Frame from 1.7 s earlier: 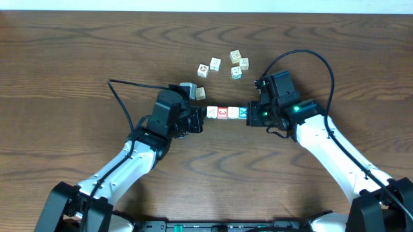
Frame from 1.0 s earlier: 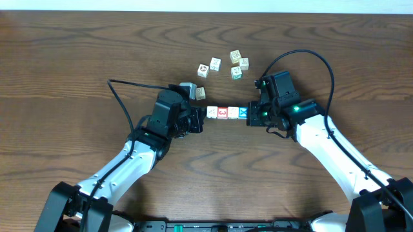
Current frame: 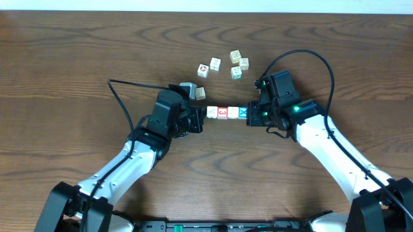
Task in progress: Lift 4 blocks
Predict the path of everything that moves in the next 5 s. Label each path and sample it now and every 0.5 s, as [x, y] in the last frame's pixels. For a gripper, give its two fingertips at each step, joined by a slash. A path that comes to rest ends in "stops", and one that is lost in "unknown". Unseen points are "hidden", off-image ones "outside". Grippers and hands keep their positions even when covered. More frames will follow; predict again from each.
white block with faint picture: [212, 113] [212, 113] [212, 113] [212, 113] [212, 113] [211, 116] [211, 118] [212, 119] [211, 122] [210, 125] [210, 128]
red number 3 block: [222, 113] [222, 113] [222, 113] [222, 113] [222, 113] [221, 115] [221, 117] [222, 119] [221, 122] [220, 125] [219, 128]
white block with faint picture: [233, 113] [233, 113] [233, 113] [233, 113] [233, 113] [231, 114] [232, 116] [232, 119] [231, 121] [230, 124] [229, 126]
blue letter X block: [243, 113] [243, 113] [243, 113] [243, 113] [243, 113] [242, 114] [242, 116] [242, 119] [241, 121] [240, 124] [239, 126]
robot's left gripper: [207, 110]/[208, 110] [207, 110]/[208, 110] [207, 110]/[208, 110] [207, 110]/[208, 110] [207, 110]/[208, 110] [207, 113]/[207, 113] [206, 116]/[207, 116] [207, 117]/[207, 117] [208, 120]/[208, 120] [207, 126]/[208, 126] [205, 127]/[206, 127]
robot's right gripper: [248, 113]/[248, 113] [248, 113]/[248, 113] [248, 113]/[248, 113] [248, 113]/[248, 113] [248, 113]/[248, 113] [248, 114]/[248, 114] [247, 114]/[247, 114] [247, 120]/[247, 120] [246, 122]/[246, 122] [247, 123]/[247, 123] [244, 125]/[244, 125]

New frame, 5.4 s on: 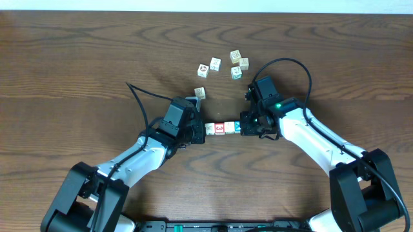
white block with faint picture: [210, 129] [212, 133] [213, 135] stops
red number 3 block: [219, 128] [221, 133] [223, 136] stops
white block with faint picture: [229, 128] [231, 132] [232, 136] stops
blue letter X block: [239, 127] [241, 133] [242, 136] stops
robot's left gripper: [205, 127]/[206, 127] [206, 132]/[207, 132] [208, 133]/[209, 133] [210, 134]/[211, 134] [210, 134]/[211, 135] [209, 133]/[210, 133] [208, 134]/[209, 134] [203, 126]/[205, 127] [182, 92]/[185, 92] [150, 79]/[169, 79] [147, 79]/[171, 79]
robot's right gripper: [245, 127]/[245, 127] [245, 130]/[245, 130] [247, 137]/[247, 137] [249, 136]/[249, 136] [250, 136]/[250, 136] [251, 136]/[251, 136] [250, 139]/[250, 139] [254, 136]/[254, 136] [262, 90]/[264, 90] [254, 77]/[284, 76] [254, 82]/[284, 80]

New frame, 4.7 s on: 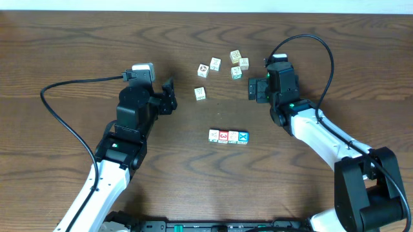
robot's left gripper: [148, 79]/[171, 79] [147, 79]/[171, 79] [147, 81]/[171, 80] [146, 76]/[171, 75] [142, 68]/[168, 68] [94, 107]/[123, 106] [101, 121]/[129, 121] [107, 125]/[134, 125] [113, 132]/[137, 130] stops

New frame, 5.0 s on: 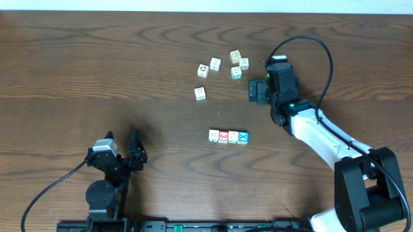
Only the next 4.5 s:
robot's right gripper: [255, 82]/[285, 81] [255, 83]/[285, 82] [268, 82]/[301, 81] [300, 104]/[338, 107] [317, 121]/[355, 126] [308, 129]/[344, 133] stops

